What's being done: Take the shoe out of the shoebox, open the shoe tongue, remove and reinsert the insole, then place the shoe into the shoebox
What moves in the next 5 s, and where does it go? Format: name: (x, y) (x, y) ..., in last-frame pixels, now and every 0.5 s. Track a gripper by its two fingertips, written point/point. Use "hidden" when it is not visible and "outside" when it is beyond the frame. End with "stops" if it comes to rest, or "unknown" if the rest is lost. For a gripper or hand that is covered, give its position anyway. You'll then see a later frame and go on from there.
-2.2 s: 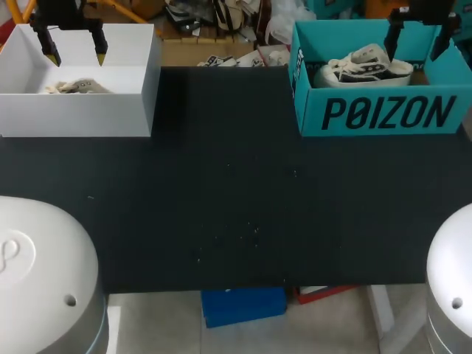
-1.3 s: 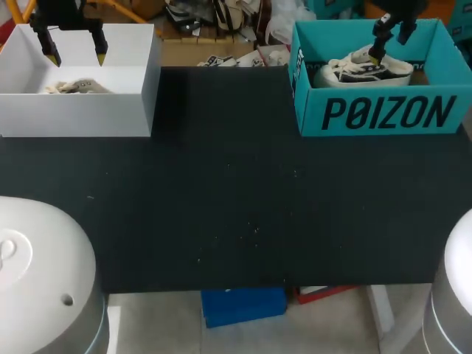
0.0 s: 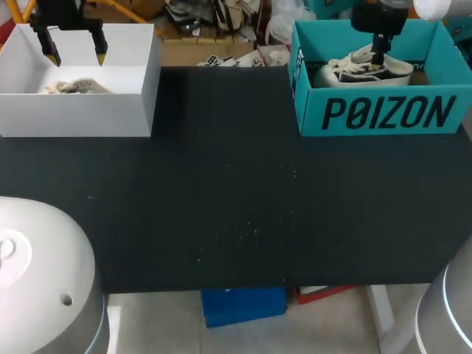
black and white canvas shoe: (364, 72) (364, 72) (364, 72) (368, 71) (374, 64) (383, 45) (382, 35) (370, 43) (324, 97) (279, 139) (249, 167)
robot's right gripper: (372, 67)/(374, 53) (372, 77)/(373, 66) (370, 87)/(370, 76) (367, 82)/(367, 81) (375, 70)/(375, 69) (385, 51)/(385, 51) (393, 31)/(393, 31) (373, 49)/(373, 48) (325, 104)/(325, 103) (280, 148)/(280, 147) (249, 176)/(249, 175)

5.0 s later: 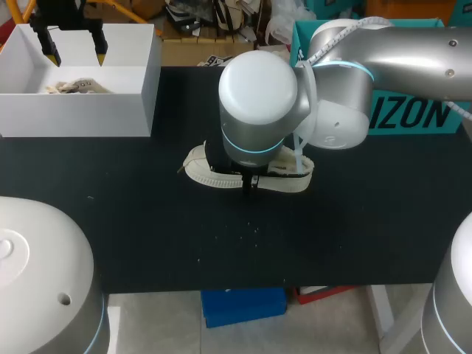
black and white canvas shoe: (249, 167) (235, 186) (229, 193) stops
robot's right gripper: (249, 176)/(249, 175) (232, 198)/(232, 196) (228, 203)/(230, 173) (257, 199)/(249, 164) (269, 196)/(260, 162) (270, 196)/(262, 162) (279, 191)/(273, 158) (283, 198)/(280, 166) (284, 201)/(281, 172) (277, 207)/(275, 178) (272, 213)/(272, 184)

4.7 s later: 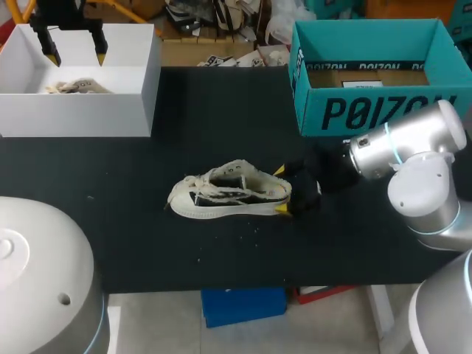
robot's left gripper: (60, 63)/(98, 63) (60, 63)/(98, 63) (60, 61)/(99, 62) (90, 58)/(132, 59) (105, 77)/(147, 78) (116, 91)/(158, 91) (154, 126)/(196, 129) (190, 151)/(230, 158) (216, 172)/(253, 181) (219, 178)/(254, 189) (222, 181)/(236, 186)

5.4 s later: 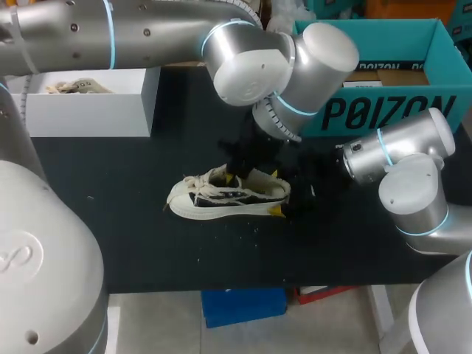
robot's left gripper: (228, 180)/(229, 180) (225, 168)/(225, 168) (203, 168)/(204, 168) (170, 173)/(189, 177) (140, 180)/(178, 185) (128, 187)/(165, 191) (140, 165)/(164, 170) (185, 145)/(185, 145) (209, 149)/(209, 149) (215, 153)/(215, 153) (231, 159)/(231, 159)

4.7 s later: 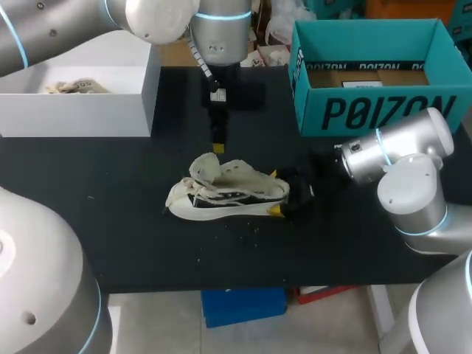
robot's left gripper: (220, 153)/(220, 153) (232, 158)/(232, 158) (227, 167)/(227, 167) (227, 173)/(227, 173) (231, 186)/(231, 186) (238, 196)/(238, 196) (242, 204)/(242, 204) (245, 208)/(245, 208) (244, 204)/(244, 212) (237, 204)/(238, 211) (230, 200)/(231, 208)

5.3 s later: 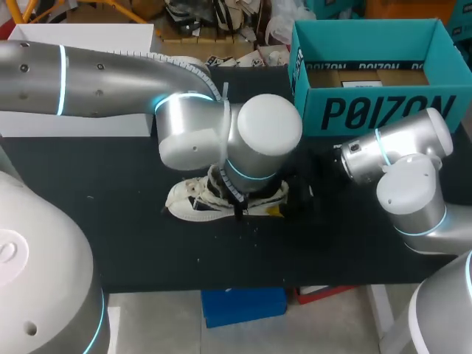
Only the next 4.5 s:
white and blue insole: hidden hidden hidden (235, 195) (236, 194) (238, 193) (239, 192) (244, 194) stops
robot's left gripper: (229, 198)/(230, 205) (229, 200)/(229, 201) (231, 204)/(231, 205) (236, 199)/(236, 201) (236, 197)/(236, 198) (236, 196)/(235, 197) (234, 196)/(234, 197) (248, 195)/(244, 206) (256, 194)/(253, 201) (274, 189)/(271, 197)

